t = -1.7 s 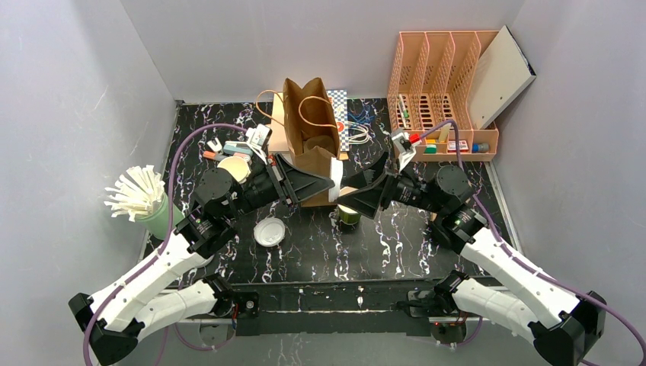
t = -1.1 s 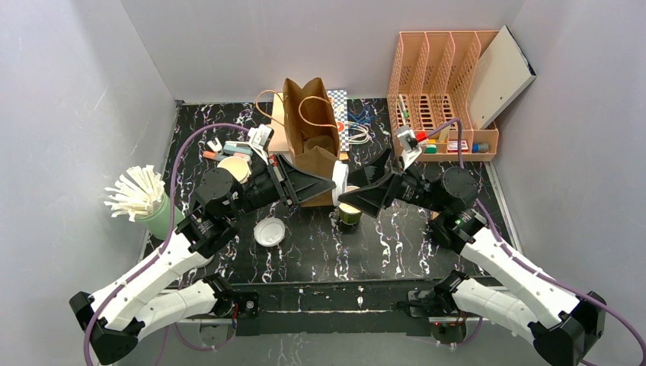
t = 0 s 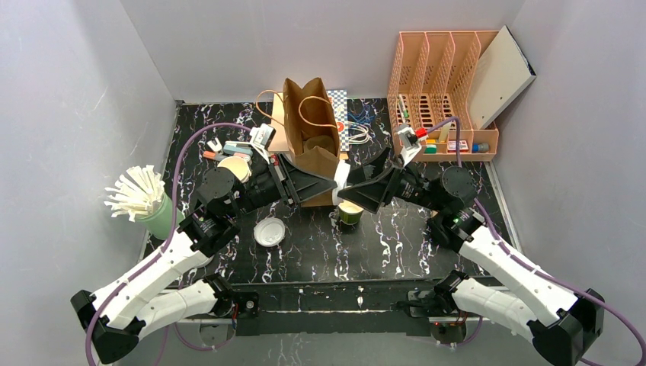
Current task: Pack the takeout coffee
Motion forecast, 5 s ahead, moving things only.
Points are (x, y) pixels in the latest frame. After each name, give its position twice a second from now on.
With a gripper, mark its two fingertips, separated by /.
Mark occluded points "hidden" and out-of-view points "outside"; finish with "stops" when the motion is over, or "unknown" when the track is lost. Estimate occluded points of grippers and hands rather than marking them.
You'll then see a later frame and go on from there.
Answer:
white plastic cup lid: (341, 182) (345, 182) (353, 183) (354, 197) (351, 201) stops
robot's left gripper: (337, 181)/(337, 181) (334, 185)/(337, 185) (311, 186)/(322, 186) (307, 204)/(318, 204) (306, 209)/(317, 209) (312, 206)/(322, 206) (315, 206)/(326, 206) (319, 207)/(330, 206) (323, 203)/(331, 202) (325, 205)/(333, 203) (326, 198)/(332, 196)
robot's right gripper: (338, 189)/(340, 174) (339, 187)/(343, 174) (346, 189)/(364, 183) (349, 205)/(371, 198) (344, 200)/(367, 193) (343, 200)/(366, 191) (341, 203)/(364, 194) stops

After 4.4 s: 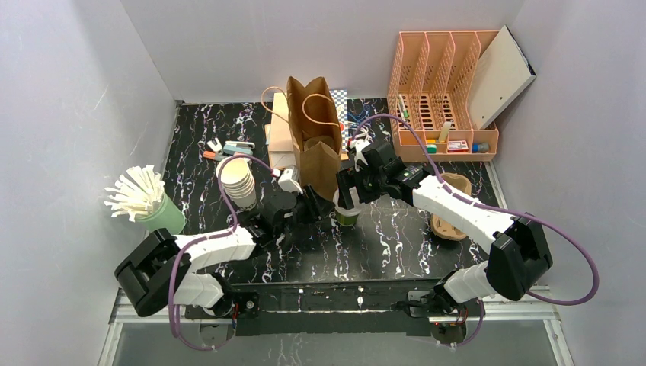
robot's right gripper: (339, 203)/(362, 194) (339, 204)/(361, 194) (339, 204)/(361, 194) (339, 203)/(361, 193) (339, 203)/(361, 193) (342, 198)/(366, 190) (359, 190)/(366, 188) (366, 189)/(369, 189) (361, 191)/(366, 191) (358, 196)/(362, 195) (358, 196)/(362, 195)

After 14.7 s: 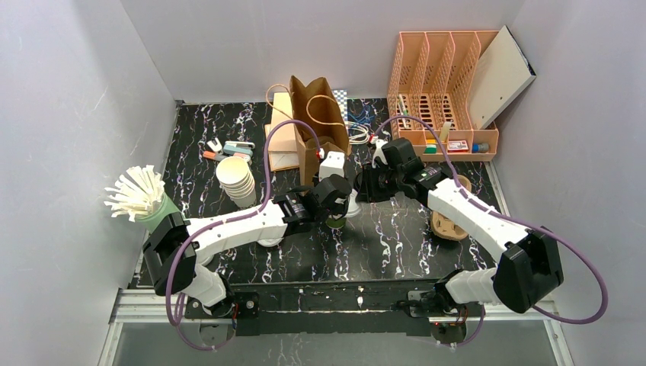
white plastic cup lid: (345, 203) (341, 204) (337, 205) (335, 206) (334, 206) stops
robot's left gripper: (334, 195)/(344, 197) (330, 194)/(340, 196) (324, 195)/(333, 197) (321, 196)/(330, 197) (319, 195)/(328, 197) (317, 197)/(327, 198) (315, 193)/(326, 195) (300, 203)/(311, 203) (292, 205)/(301, 204) (296, 203)/(304, 202) (300, 203)/(308, 201)
robot's right gripper: (356, 199)/(360, 198) (352, 202)/(356, 201) (346, 204)/(349, 204) (343, 200)/(348, 198) (341, 201)/(346, 200) (341, 201)/(347, 200) (331, 199)/(353, 192) (329, 204)/(353, 191) (328, 211)/(352, 196) (322, 215)/(346, 200) (320, 212)/(343, 198)

